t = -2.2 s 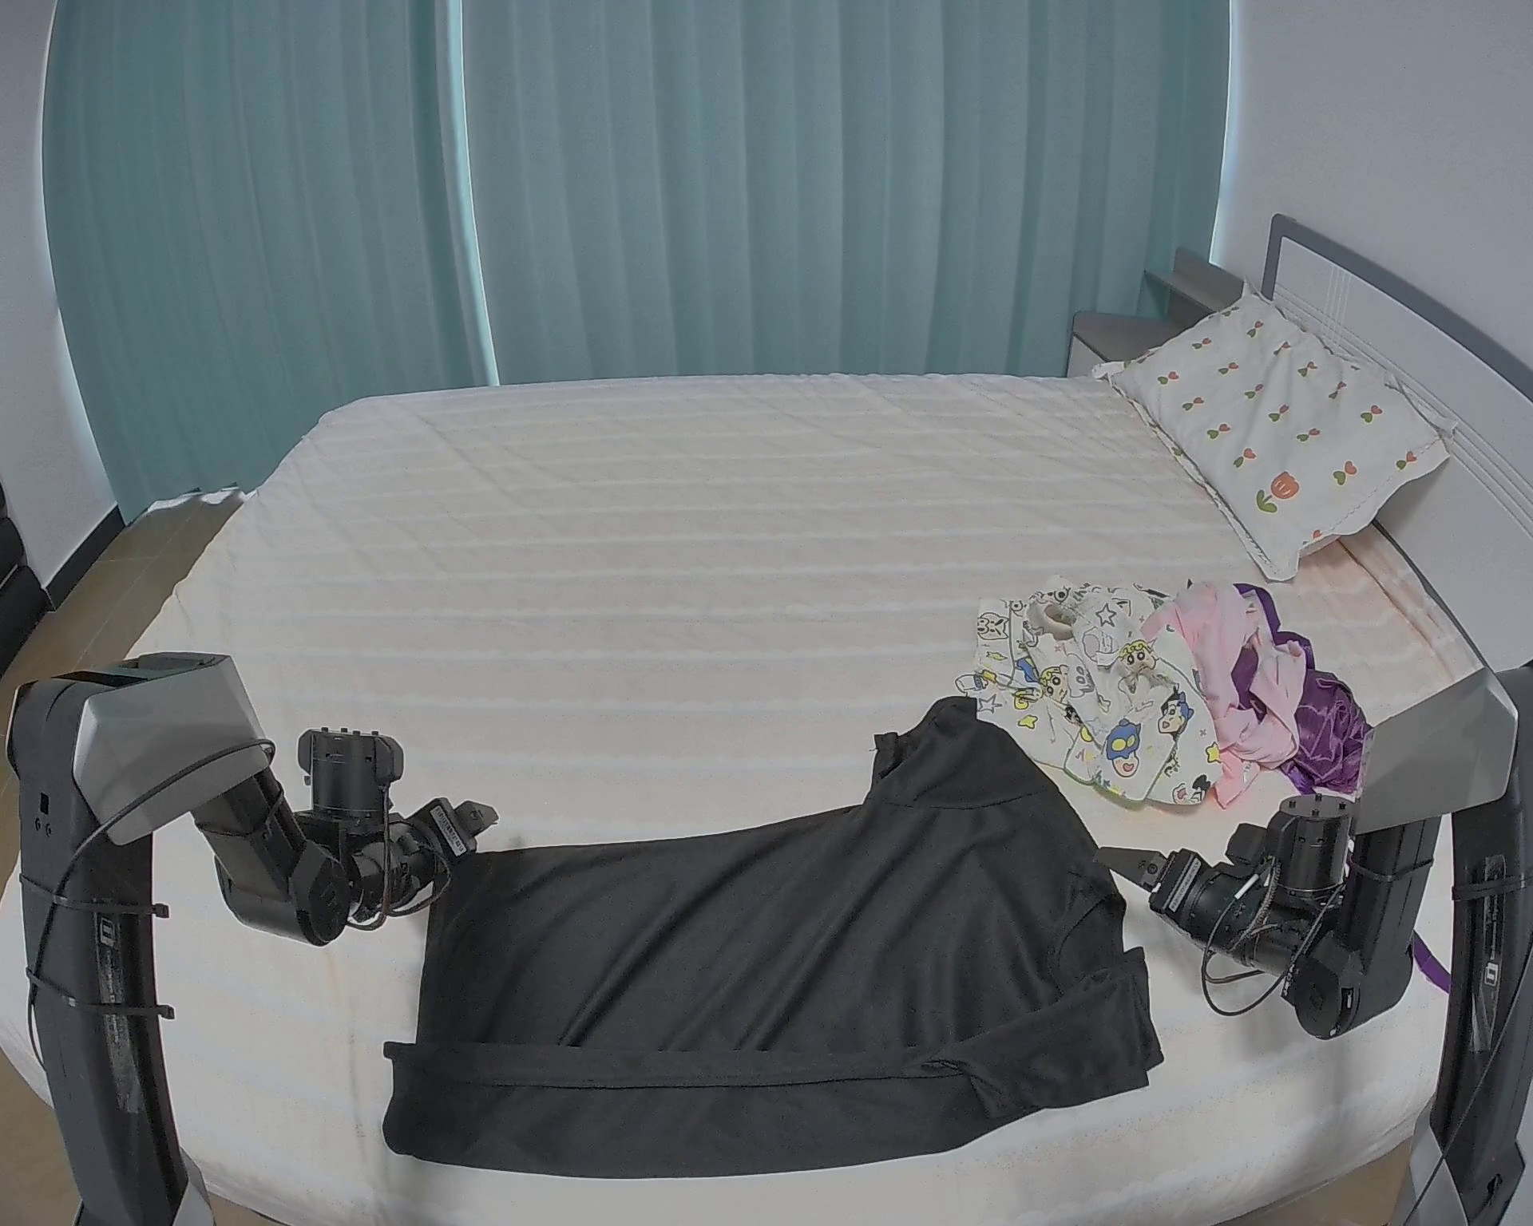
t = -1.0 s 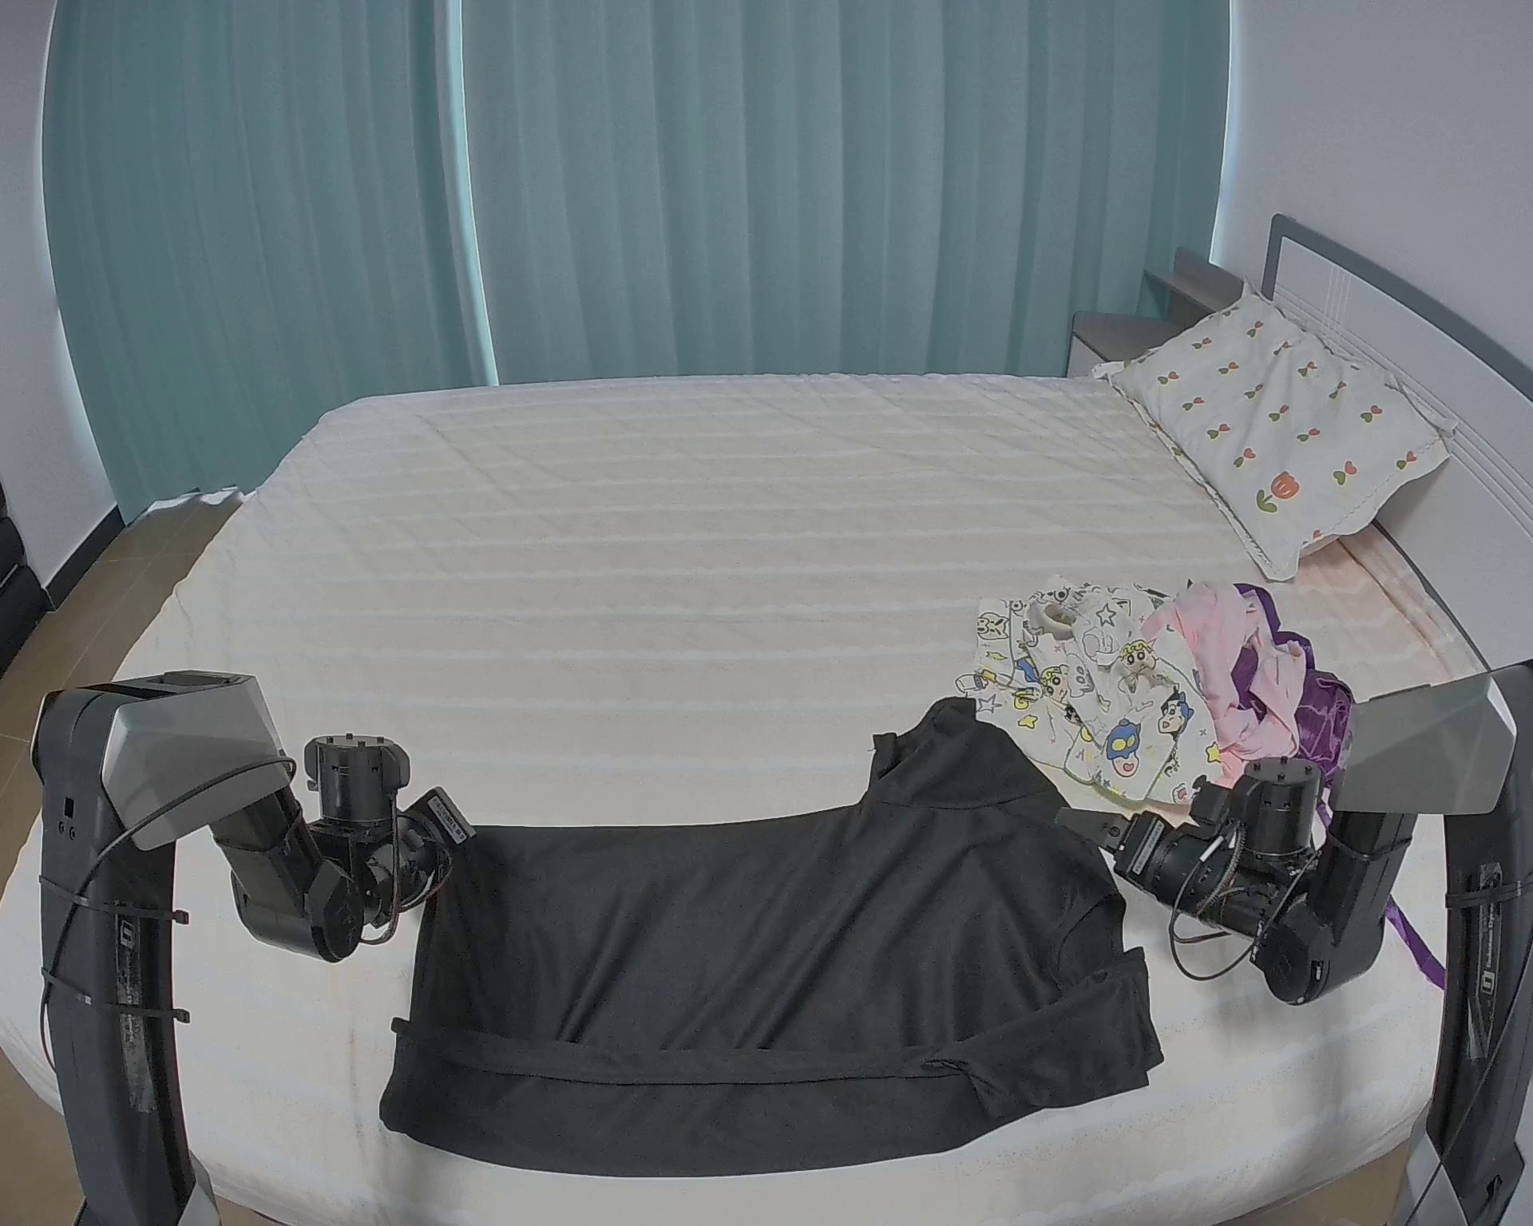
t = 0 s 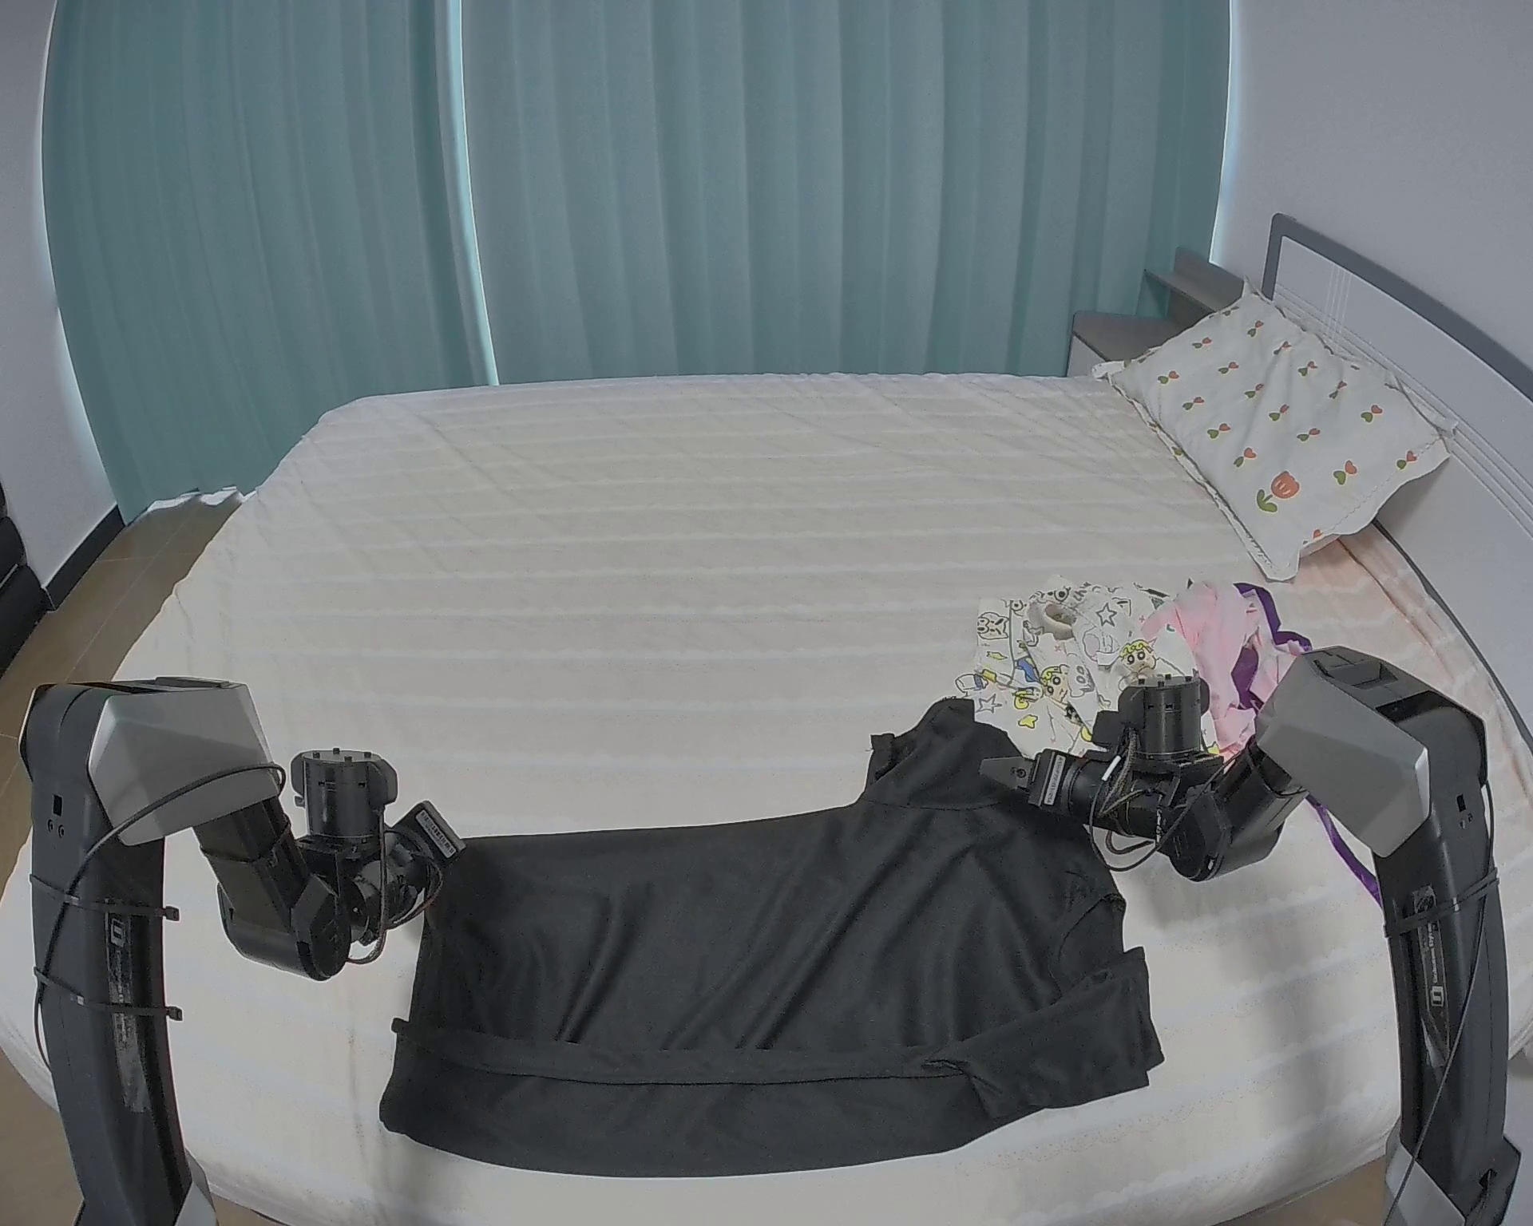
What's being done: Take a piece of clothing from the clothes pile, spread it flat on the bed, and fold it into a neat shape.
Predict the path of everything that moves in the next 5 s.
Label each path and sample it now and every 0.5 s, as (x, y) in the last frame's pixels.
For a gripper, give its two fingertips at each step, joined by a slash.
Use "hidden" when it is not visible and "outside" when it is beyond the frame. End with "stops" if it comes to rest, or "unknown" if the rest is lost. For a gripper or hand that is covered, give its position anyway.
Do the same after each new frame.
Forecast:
robot's right gripper: (987, 764)/(1057, 784) (983, 772)/(1052, 792) (978, 776)/(1047, 798) (980, 773)/(1047, 799) (982, 771)/(1049, 797) (1009, 760)/(1079, 791) (1013, 757)/(1082, 789) (1008, 747)/(1076, 779) (985, 748)/(1053, 779) (984, 759)/(1035, 781) (1033, 750)/(1037, 752)

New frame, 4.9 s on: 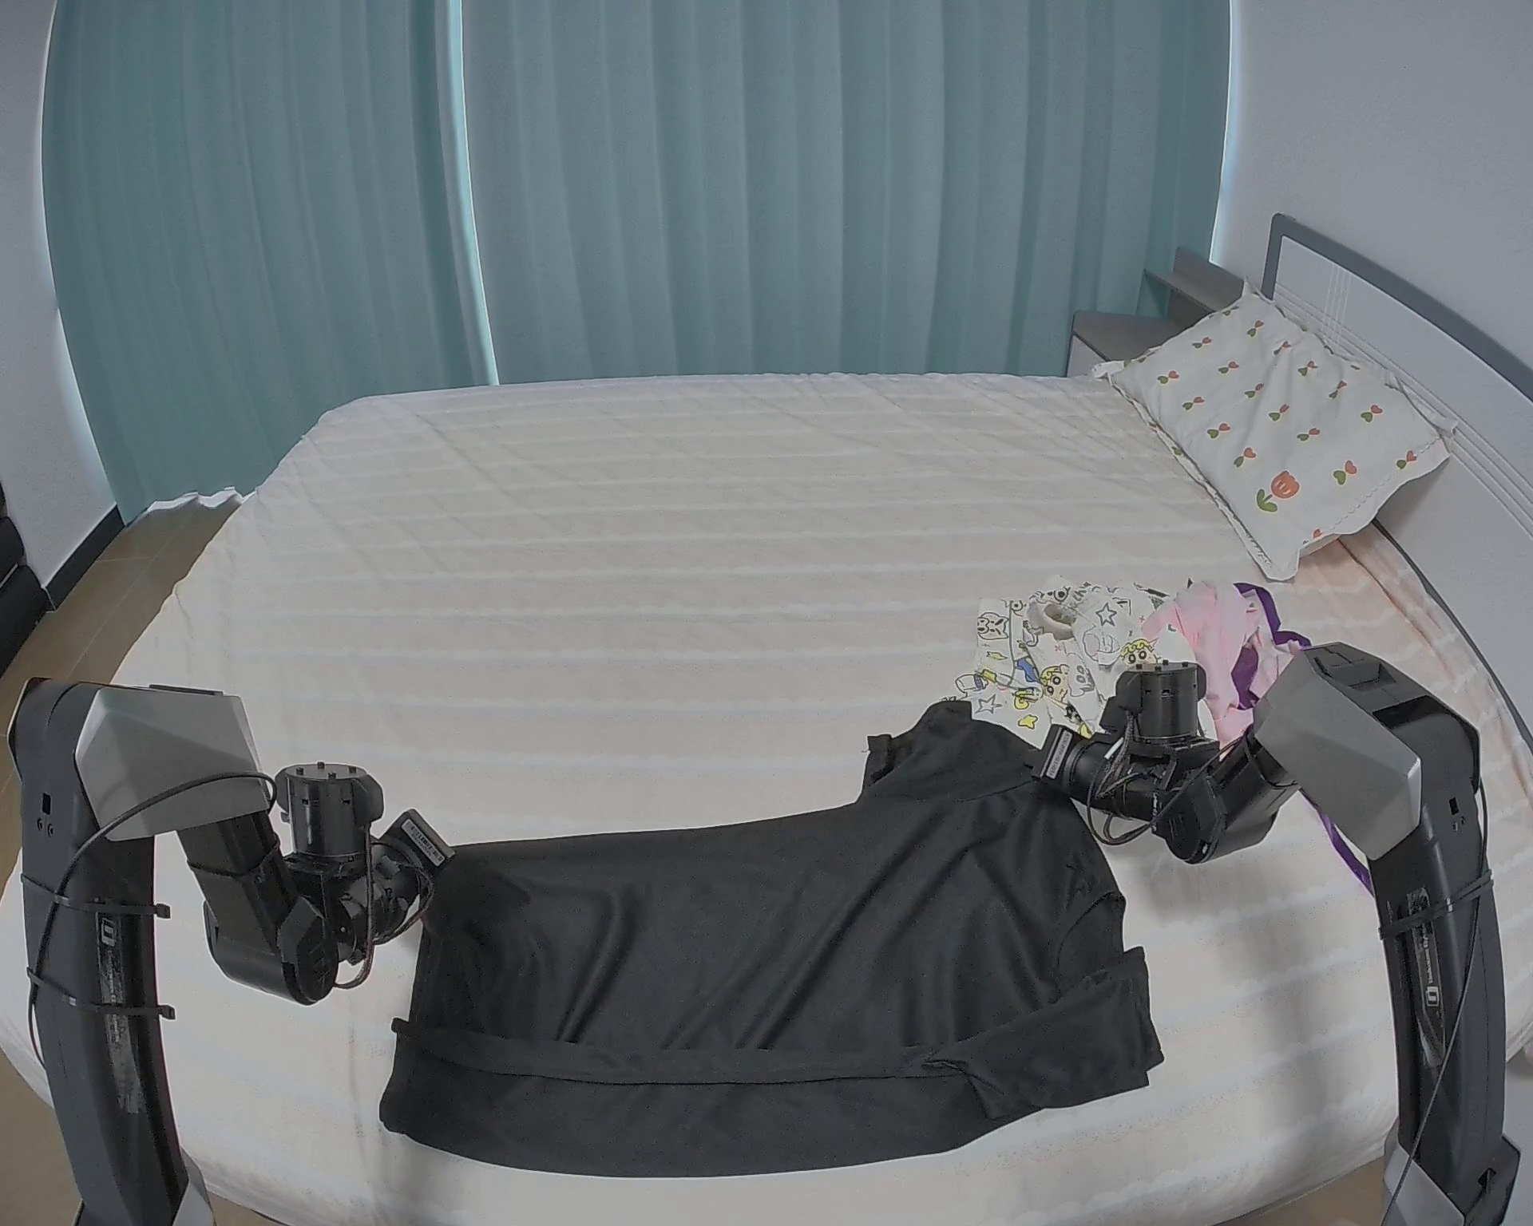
black shirt: (786, 970) (783, 960) (780, 954) (780, 964) (787, 992) (795, 1018) stops
robot's left gripper: (425, 850)/(429, 846) (411, 830)/(415, 826) (404, 804)/(408, 800) (400, 817)/(404, 814) (396, 882)/(401, 879) (397, 971)/(402, 969) (381, 1013)/(424, 1004) (336, 997)/(412, 956) (359, 942)/(411, 868) (370, 954)/(423, 881) (371, 958)/(426, 886)
robot's right gripper: (1029, 756)/(1033, 758) (1058, 720)/(1061, 722) (1078, 708)/(1082, 711) (1083, 741)/(1086, 743) (1100, 809)/(1104, 810) (1108, 893)/(1112, 893) (1097, 935)/(1117, 932) (1093, 870)/(1158, 881) (1015, 874)/(1084, 886) (1006, 905)/(1075, 912) (1054, 919)/(1058, 919)

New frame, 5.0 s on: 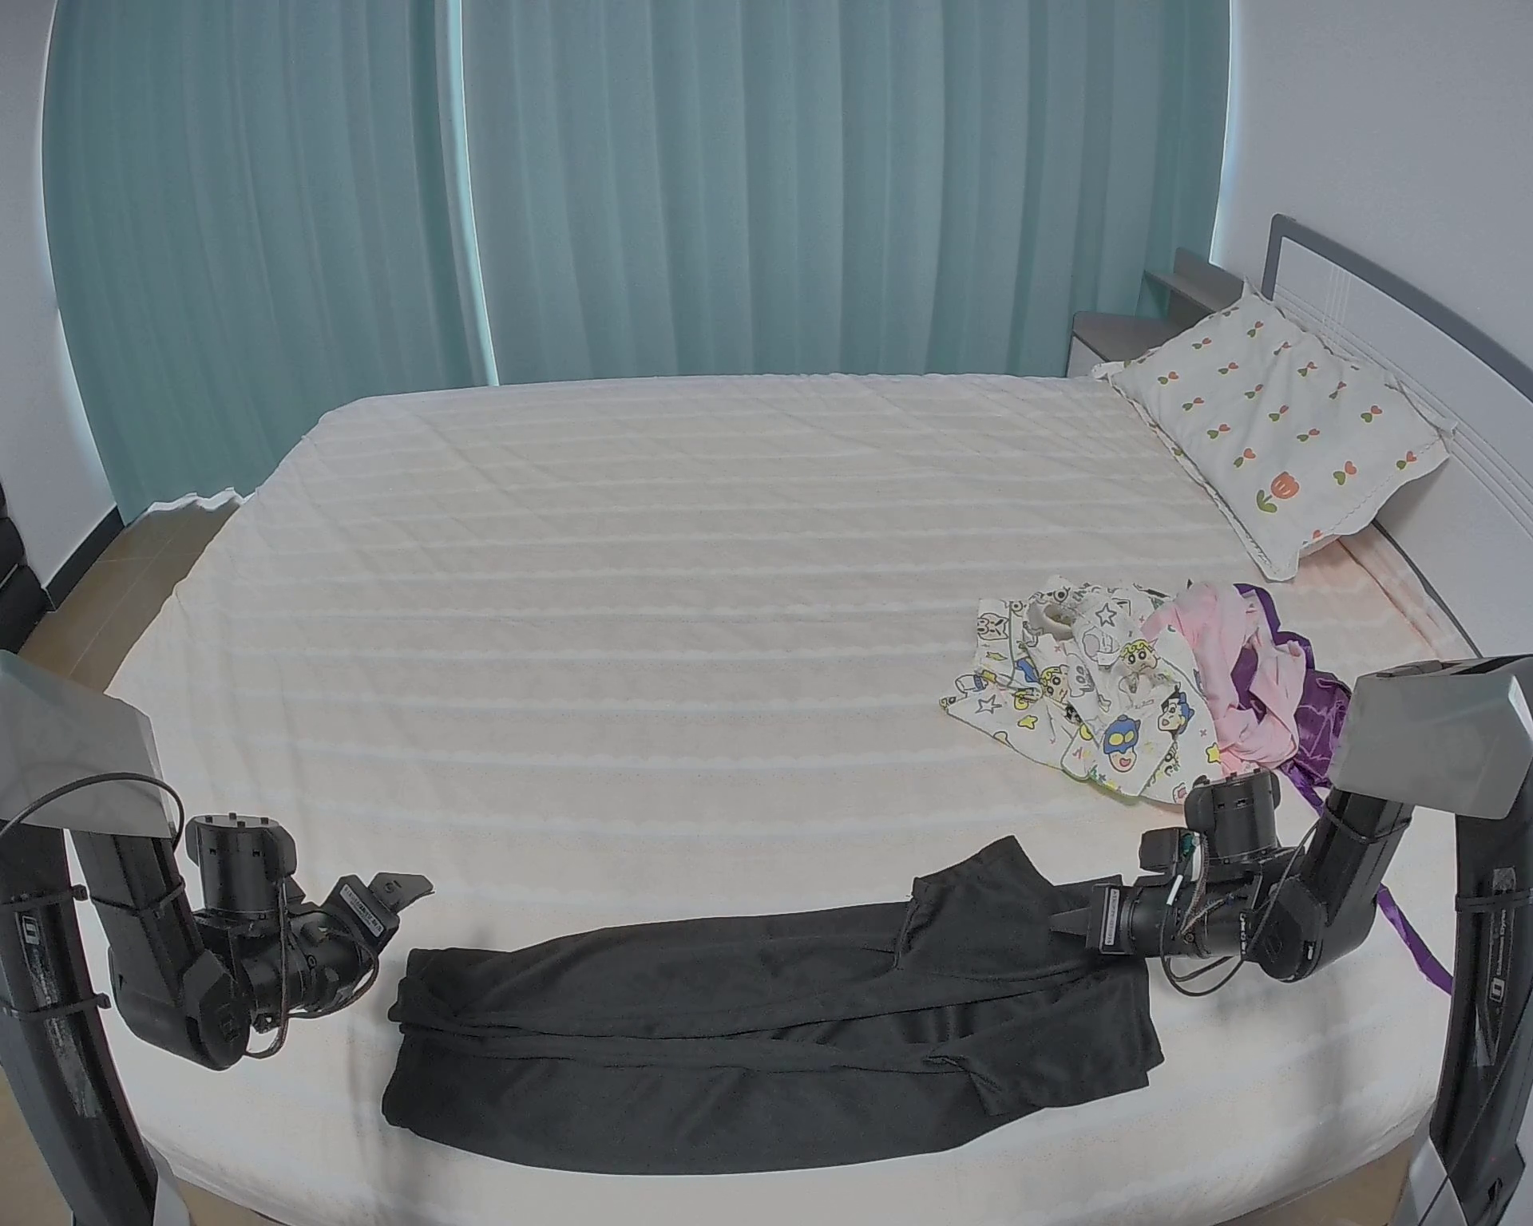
black shirt: (795, 1022) (795, 1022) (792, 1005) (787, 975) stops
robot's left gripper: (371, 958)/(426, 886) (383, 971)/(440, 900) (388, 984)/(447, 915) (389, 992)/(450, 923) stops
robot's right gripper: (1054, 919)/(1058, 919) (1071, 912)/(1091, 914) (1032, 902)/(1105, 911) (1015, 865)/(1088, 874) (1003, 858)/(1077, 870) (1046, 876)/(1051, 877) (1080, 907)/(1084, 908) (1065, 913)/(1116, 917) (1022, 836)/(1094, 858) (1046, 790)/(1107, 844) (1069, 796)/(1118, 862)

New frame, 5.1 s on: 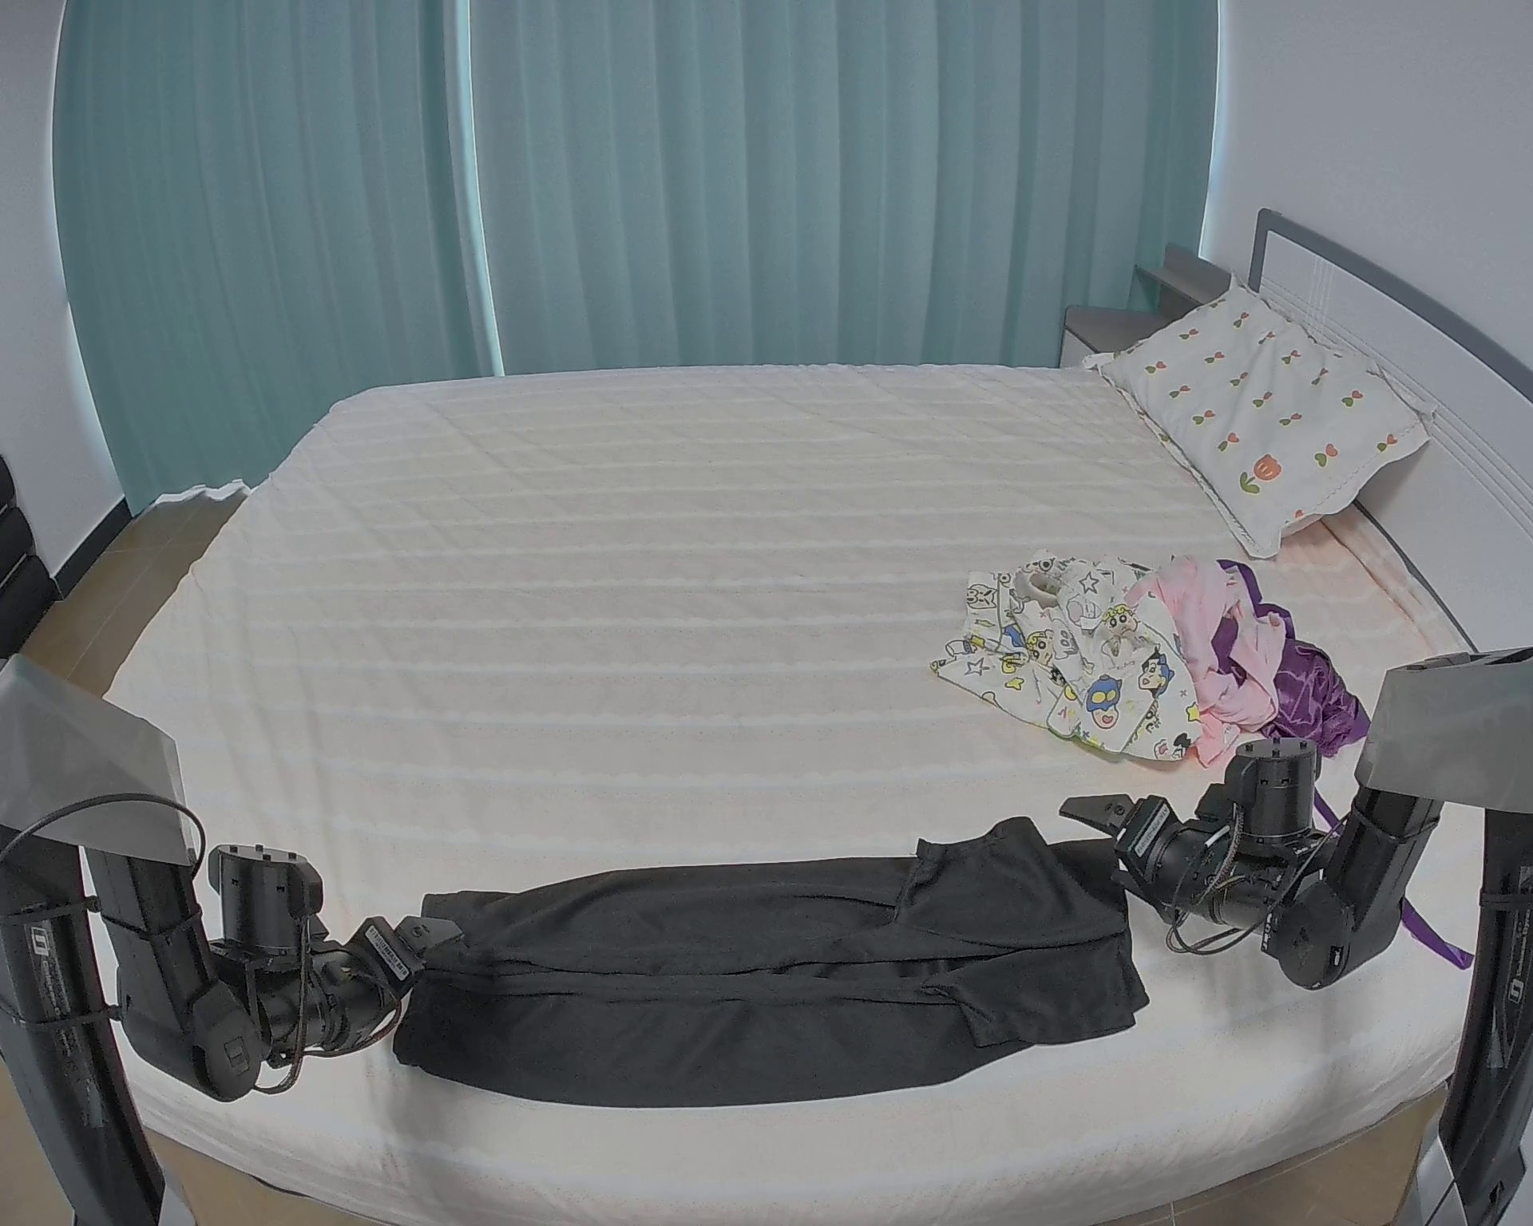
robot's left gripper: (394, 1000)/(455, 932) (396, 1001)/(459, 934) (397, 1000)/(460, 933) (385, 927)/(449, 861) (420, 898)/(499, 856) (443, 913)/(508, 886) (447, 877)/(452, 874) (434, 870)/(453, 859) (385, 901)/(457, 853) (406, 1001)/(483, 958) (405, 1043)/(493, 1014)
robot's right gripper: (1067, 805)/(1116, 871) (1068, 814)/(1117, 881) (1064, 820)/(1113, 886) (1064, 820)/(1113, 886) (1059, 823)/(1108, 888) (1058, 828)/(1108, 893) stops

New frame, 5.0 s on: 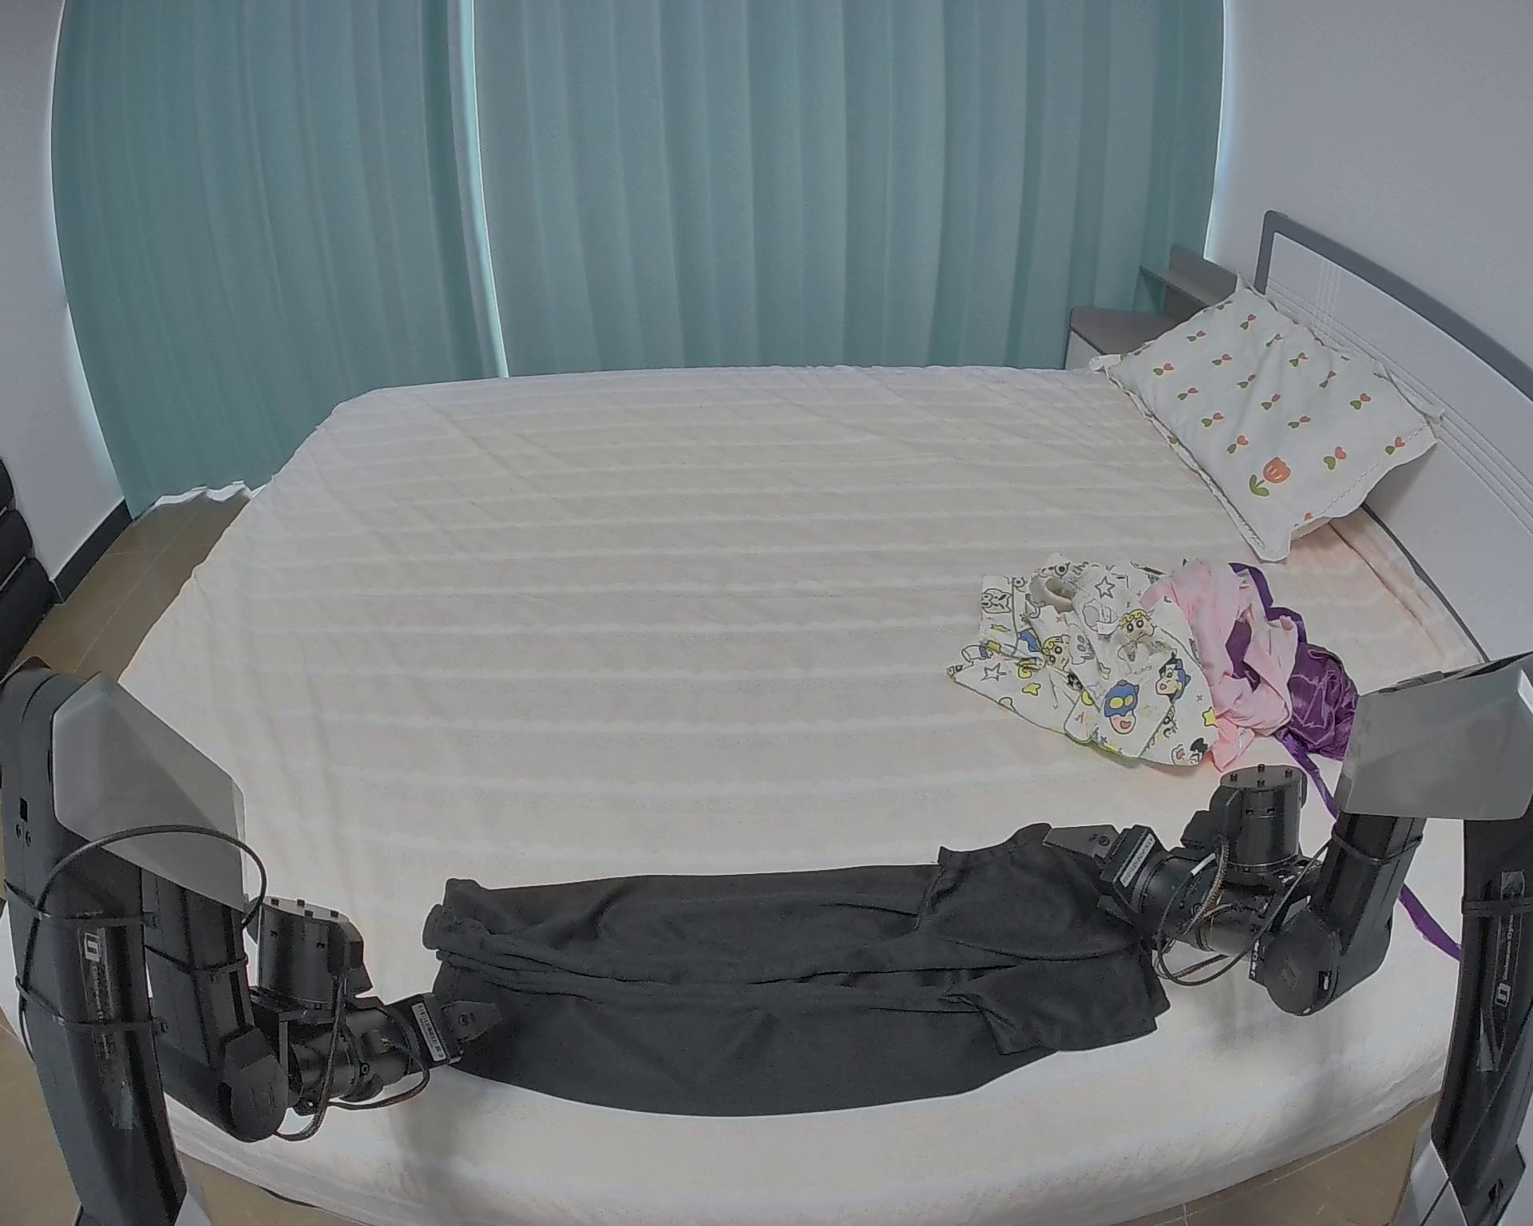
black shirt: (798, 975) (797, 976) (792, 982) (783, 984) (783, 984) (783, 984) (783, 962) (783, 930) stops
robot's left gripper: (405, 1043)/(493, 1014) (425, 1047)/(436, 1044) (404, 1083)/(410, 1082) (394, 1102)/(402, 1102) (363, 1074)/(462, 1059) (380, 1086)/(464, 1042) (396, 1095)/(481, 1050) (401, 1083)/(480, 1030) (404, 1067)/(480, 1012) (401, 1073)/(482, 1022) (427, 1043)/(462, 1023)
robot's right gripper: (1052, 835)/(1103, 898) (1052, 836)/(1103, 899) (1052, 836)/(1103, 899) (1054, 838)/(1105, 900) (1069, 823)/(1123, 886) (1119, 894)/(1177, 957) (1123, 918)/(1177, 980) (1095, 930)/(1152, 988) (1063, 916)/(1122, 962) (1106, 953)/(1110, 956) (1109, 954)/(1113, 957)

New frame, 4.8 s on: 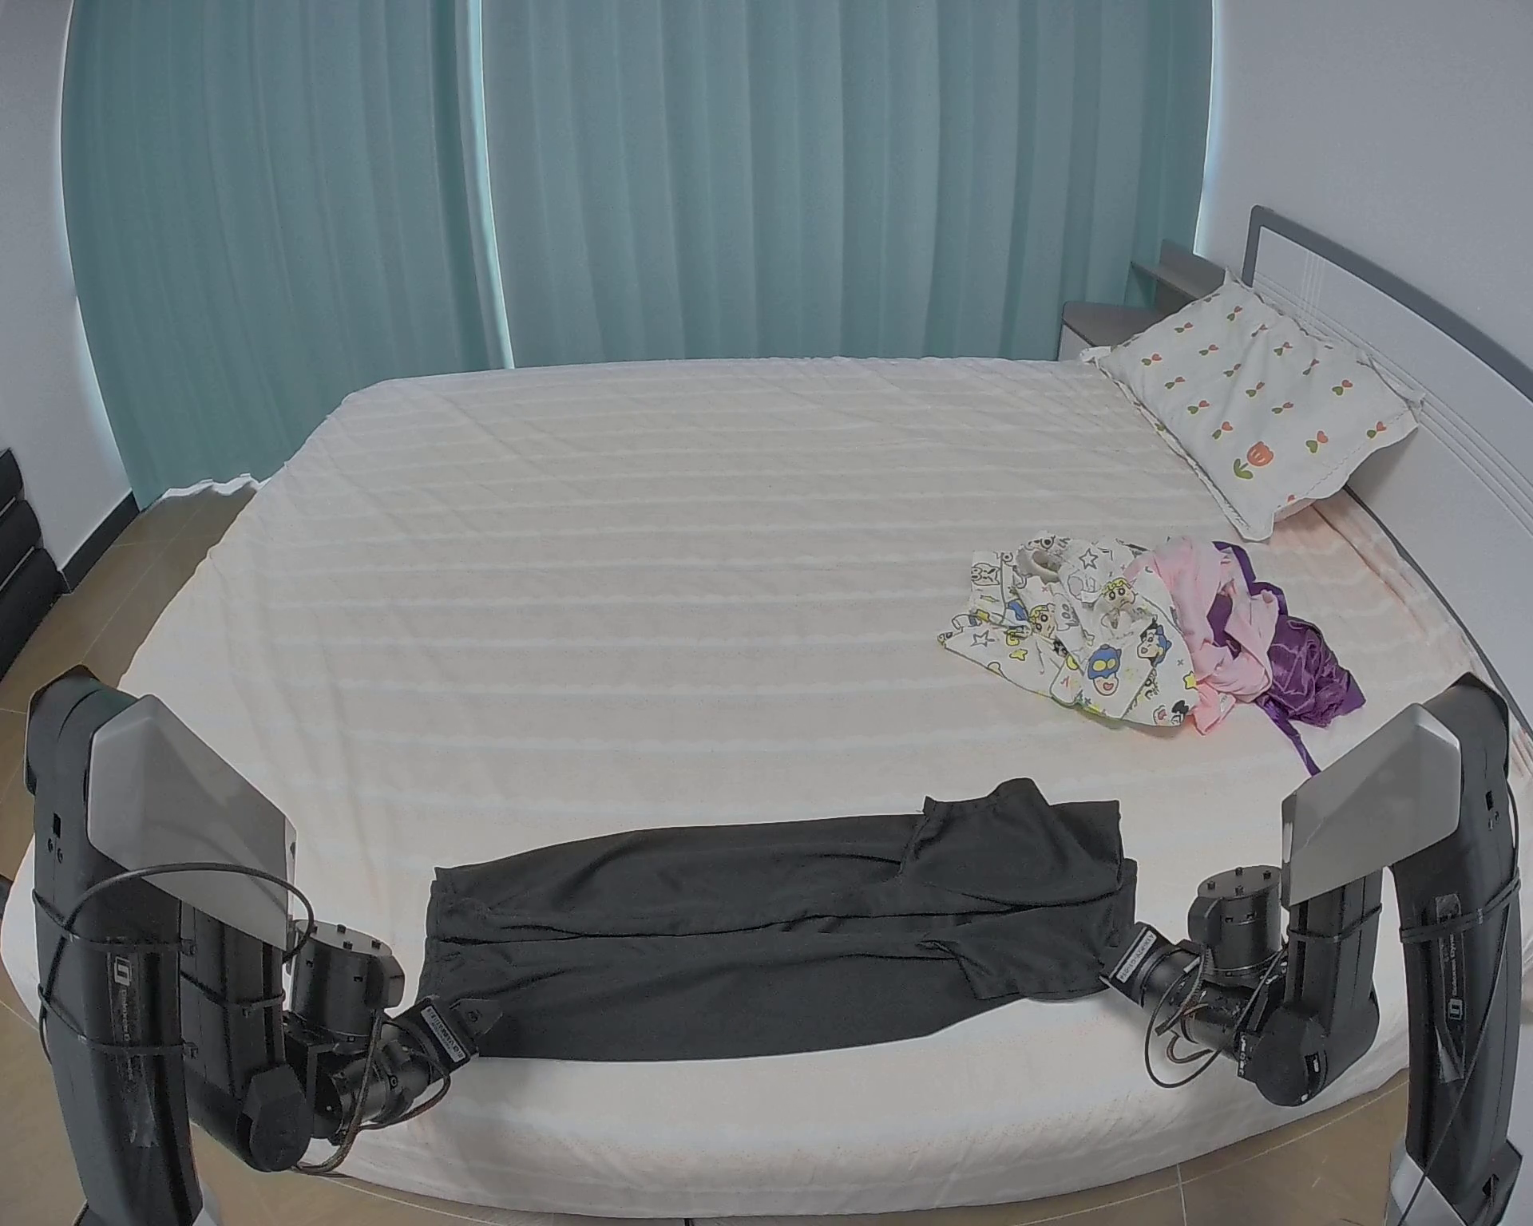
robot's left gripper: (412, 1062)/(492, 1013) (433, 1047)/(438, 1044) (402, 1047)/(407, 1044) (387, 1060)/(407, 1051) (357, 1001)/(435, 953) (414, 952)/(497, 917) (466, 950)/(471, 948) (460, 952)/(464, 950) (459, 952)/(464, 950) (450, 949)/(455, 946) (441, 951)/(457, 942)
robot's right gripper: (1108, 953)/(1112, 956) (1115, 967)/(1119, 970) (1133, 971)/(1137, 974) (1132, 959)/(1137, 962) (1097, 929)/(1157, 979) (1119, 895)/(1175, 954) (1118, 867)/(1180, 905) (1072, 904)/(1141, 901) (1102, 892)/(1106, 892) (1110, 846)/(1113, 847) (1090, 862)/(1113, 867)

